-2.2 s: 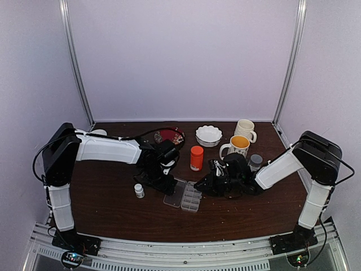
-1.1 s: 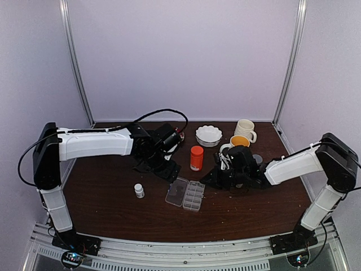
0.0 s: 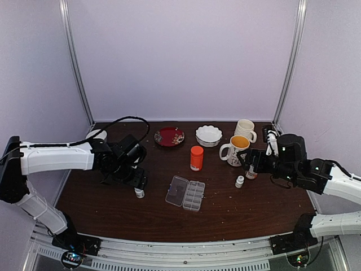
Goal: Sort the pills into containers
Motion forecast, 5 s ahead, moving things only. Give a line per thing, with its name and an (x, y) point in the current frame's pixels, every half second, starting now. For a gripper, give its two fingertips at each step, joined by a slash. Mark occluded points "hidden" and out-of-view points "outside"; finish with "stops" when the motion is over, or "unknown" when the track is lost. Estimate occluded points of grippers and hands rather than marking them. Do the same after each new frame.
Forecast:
white pill bottle: (139, 192) (139, 192) (139, 192) (146, 188) (171, 177) (192, 169) (195, 163) (195, 162) (195, 159) (195, 153) (196, 154)
white bottle cap: (138, 187) hidden hidden hidden (165, 171) (185, 162) (187, 156) (187, 155) (187, 153) (186, 150) (187, 149)
robot's left gripper: (128, 177)/(146, 183) (132, 184)/(146, 188) (135, 187)/(143, 189) (138, 182)/(144, 184) (170, 175)/(174, 176) (185, 161)/(187, 162) (188, 156)/(189, 157) (189, 155)/(190, 156) (186, 153)/(188, 152) (187, 153)/(190, 145) (171, 122)/(169, 125)
robot's right gripper: (238, 155)/(257, 156) (237, 160)/(256, 160) (237, 160)/(256, 160) (233, 162)/(251, 162) (212, 169)/(224, 165) (198, 181)/(204, 171) (197, 173)/(200, 164) (197, 168)/(199, 163) (193, 166)/(197, 159) (195, 163)/(201, 152) (199, 160)/(202, 153)

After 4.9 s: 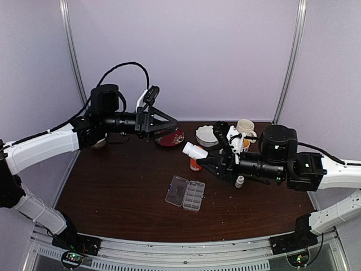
white pill bottle: (196, 152) (192, 158) (186, 163) (182, 164) (180, 162) (181, 162) (190, 151) (197, 150) (200, 150) stops
white bottle cap: (187, 148) (183, 153) (176, 159) (172, 161) (170, 158) (171, 158) (180, 146) (188, 147) (190, 147) (189, 142) (187, 139)
robot's left gripper: (175, 130)/(176, 124) (163, 125)/(154, 164) (173, 147)/(166, 174) (174, 147)/(167, 171) (175, 151)/(169, 170) (174, 155)/(171, 166) (182, 144)/(181, 152) (188, 148)/(190, 145) (192, 151)/(193, 143) (193, 149)/(194, 141) (190, 147)/(191, 140)
robot's right gripper: (198, 161)/(203, 152) (196, 166)/(197, 160) (189, 169)/(189, 164) (187, 170)/(187, 165) (184, 168)/(184, 163) (183, 169)/(184, 164) (190, 159)/(194, 150) (196, 157)/(201, 145) (199, 158)/(204, 147) (201, 158)/(207, 147) (201, 160)/(208, 150)

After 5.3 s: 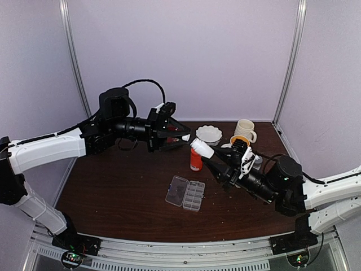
white pill bottle: (202, 148) (216, 137) (223, 134) (210, 162) (208, 183) (206, 194) (206, 198) (203, 200) (202, 201) (201, 203) (200, 203)
white bottle cap: (186, 137) (168, 130) (153, 134) (145, 160) (145, 176) (148, 184) (149, 185) (149, 185) (149, 186) (151, 191) (151, 194)
robot's left gripper: (189, 140)/(190, 133) (178, 131)/(178, 124) (155, 134)/(158, 132) (145, 161)/(151, 162) (144, 178)/(149, 179) (147, 185)/(152, 187) (147, 185)/(152, 187) (147, 185)/(152, 187) (147, 186)/(152, 188) (147, 192)/(153, 195) (149, 193)/(154, 196)
robot's right gripper: (203, 158)/(209, 148) (219, 143)/(222, 135) (225, 140)/(226, 131) (211, 163)/(213, 156) (210, 187)/(213, 182) (208, 199)/(210, 195) (208, 202)/(210, 198) (206, 203)/(208, 200) (204, 205)/(207, 201) stops

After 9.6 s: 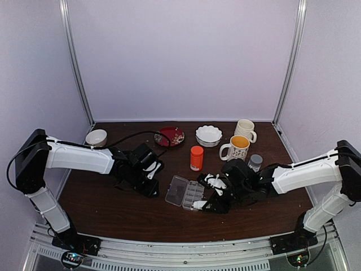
white pill bottle: (201, 205) (198, 205) (193, 202) (194, 202) (196, 202) (198, 200) (218, 164) (241, 126) (263, 105) (206, 131) (190, 125)
white bottle cap: (155, 193) (155, 193) (155, 193) (155, 193) (155, 193) (154, 193) (151, 168) (150, 142) (160, 128) (168, 119) (169, 121)
robot's left gripper: (152, 192)/(157, 195) (152, 192)/(157, 195) (151, 192)/(157, 195) (151, 192)/(156, 195) (151, 192)/(156, 195) (151, 192)/(156, 195) (150, 172)/(156, 175) (151, 142)/(157, 143) (162, 131)/(165, 131) (171, 122)/(171, 119) (173, 124)/(172, 122)
robot's right gripper: (203, 209)/(207, 204) (201, 209)/(204, 204) (194, 206)/(197, 201) (196, 205)/(199, 200) (197, 206)/(201, 201) (199, 204)/(203, 200) (206, 186)/(208, 181) (247, 130)/(245, 122) (265, 116)/(262, 108) (206, 140)/(207, 132) (192, 133)/(194, 125)

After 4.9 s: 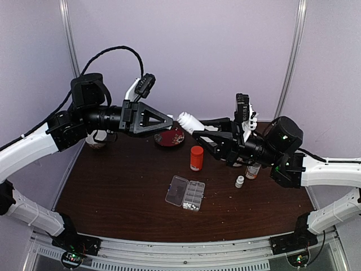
white pill bottle: (191, 125) (182, 128) (179, 130) (178, 141) (179, 146) (191, 147) (198, 146) (196, 137) stops
white bottle cap: (169, 121) (169, 120) (167, 124) (165, 140) (134, 185) (90, 202) (68, 207) (65, 210) stops
robot's left gripper: (173, 125)/(172, 122) (173, 124)/(172, 122) (171, 129)/(170, 126) (174, 137)/(175, 134) (170, 136)/(172, 133) (130, 147)/(149, 144) (68, 184)/(88, 176) (60, 201)/(71, 187) (60, 216)/(67, 200) (60, 211)/(66, 200) (61, 211)/(67, 199)
robot's right gripper: (194, 133)/(195, 124) (184, 136)/(186, 128) (180, 141)/(184, 131) (180, 151)/(184, 139) (178, 153)/(183, 144) (195, 157)/(199, 151) (202, 153)/(205, 146) (199, 142)/(202, 134) stops

